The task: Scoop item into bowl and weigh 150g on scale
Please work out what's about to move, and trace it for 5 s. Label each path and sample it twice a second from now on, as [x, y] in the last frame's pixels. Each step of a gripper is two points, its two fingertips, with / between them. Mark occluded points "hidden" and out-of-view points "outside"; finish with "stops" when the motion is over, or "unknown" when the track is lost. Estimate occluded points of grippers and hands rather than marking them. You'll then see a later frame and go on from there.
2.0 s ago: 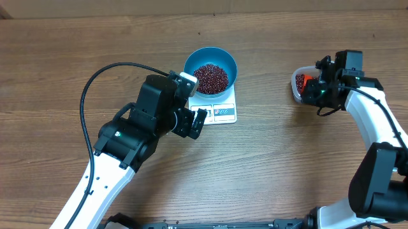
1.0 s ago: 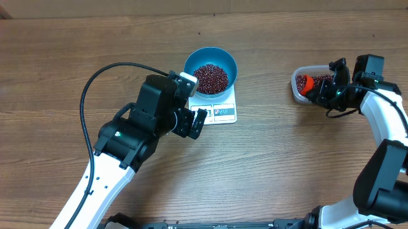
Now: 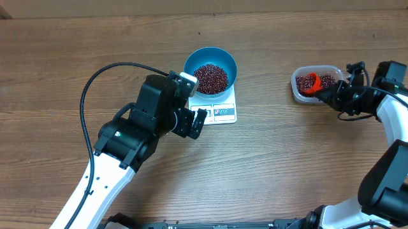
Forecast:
orange measuring scoop: [314, 85] [317, 81] [316, 76] [311, 70] [294, 66] [268, 64] [241, 62] [226, 62] [219, 63] stops
robot's right gripper: [318, 96]/[318, 96] [324, 93]/[324, 93] [321, 90]/[321, 90] [319, 85]/[319, 85] [307, 82]/[307, 82] [281, 74]/[281, 74] [252, 73]/[252, 73] [235, 77]/[235, 77] stops

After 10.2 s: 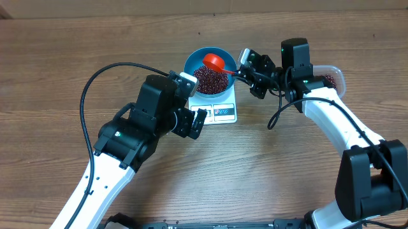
orange measuring scoop: [216, 64] [220, 60] [258, 32] [319, 59] [323, 69] [317, 76] [314, 78] [312, 78] [310, 78] [308, 81] [310, 86]
robot's right gripper: [235, 74]/[235, 74] [238, 71]/[238, 71] [270, 49]/[270, 49] [320, 74]/[320, 74] [325, 87]/[325, 87] [320, 94]/[320, 94] [316, 97]/[316, 97] [312, 97]/[312, 97] [308, 96]/[308, 96] [305, 96]/[305, 96] [311, 98]/[311, 98]

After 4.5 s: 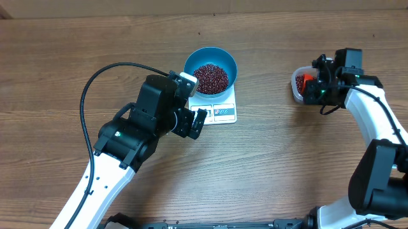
orange measuring scoop: [308, 81] [310, 86] [314, 86] [320, 83] [319, 78] [300, 70] [282, 62] [261, 56] [239, 58] [227, 58] [225, 58]
robot's right gripper: [305, 96]/[305, 96] [311, 98]/[311, 98] [319, 100]/[319, 100] [327, 96]/[327, 96] [326, 92]/[326, 92] [322, 85]/[322, 85] [297, 79]/[297, 79] [273, 71]/[273, 71] [249, 71]/[249, 71] [239, 72]/[239, 72] [240, 72]/[240, 72]

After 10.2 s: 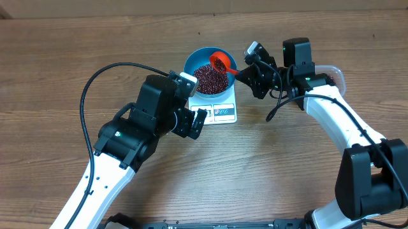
orange measuring scoop: [222, 63] [222, 63] [224, 62] [224, 62] [224, 63] [226, 63] [225, 64] [222, 66] [265, 48] [326, 59] [332, 76]
robot's right gripper: [238, 76]/[238, 76] [238, 76]/[238, 76] [240, 74]/[240, 74] [239, 75]/[239, 75] [239, 76]/[239, 76] [239, 76]/[239, 76] [239, 76]/[239, 76] [237, 79]/[237, 79] [281, 65]/[281, 65] [331, 76]/[331, 76] [337, 94]/[337, 94]

